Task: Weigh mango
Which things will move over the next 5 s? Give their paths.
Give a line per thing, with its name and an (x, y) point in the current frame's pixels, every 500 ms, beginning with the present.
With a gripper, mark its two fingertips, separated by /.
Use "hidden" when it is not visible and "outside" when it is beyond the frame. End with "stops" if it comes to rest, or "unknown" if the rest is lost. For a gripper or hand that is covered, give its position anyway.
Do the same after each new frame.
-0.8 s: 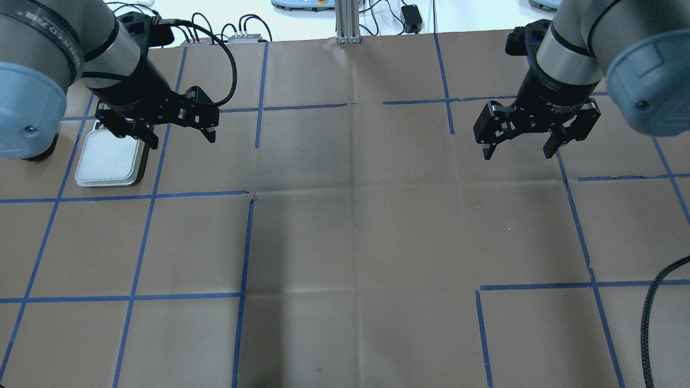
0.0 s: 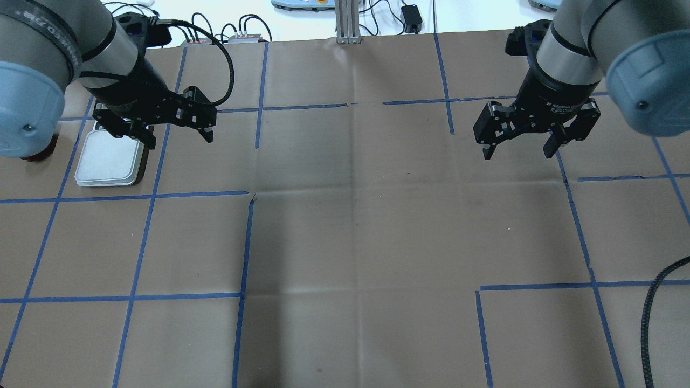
red-yellow mango: (37, 140) (37, 140) (37, 140) (37, 140) (37, 140) (37, 140) (37, 140) (32, 136) (42, 133) (67, 144) (98, 141)
robot's left gripper: (156, 147)/(211, 141) (150, 147)/(204, 142) (107, 144)/(158, 140) (30, 148)/(74, 140) (6, 121)/(43, 114) (21, 130)/(54, 123) (24, 141)/(57, 136) (29, 151)/(52, 148) (38, 141)/(62, 137) (76, 155)/(100, 152) (98, 152)/(121, 150)

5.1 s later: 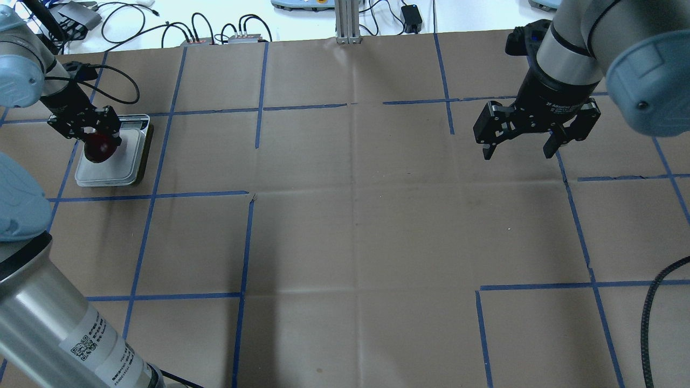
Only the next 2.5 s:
robot's left gripper: (99, 152)/(122, 149) (88, 145)/(123, 141) (79, 101)/(124, 95) (150, 100)/(205, 98) (187, 143)/(242, 142) (180, 149)/(234, 145)

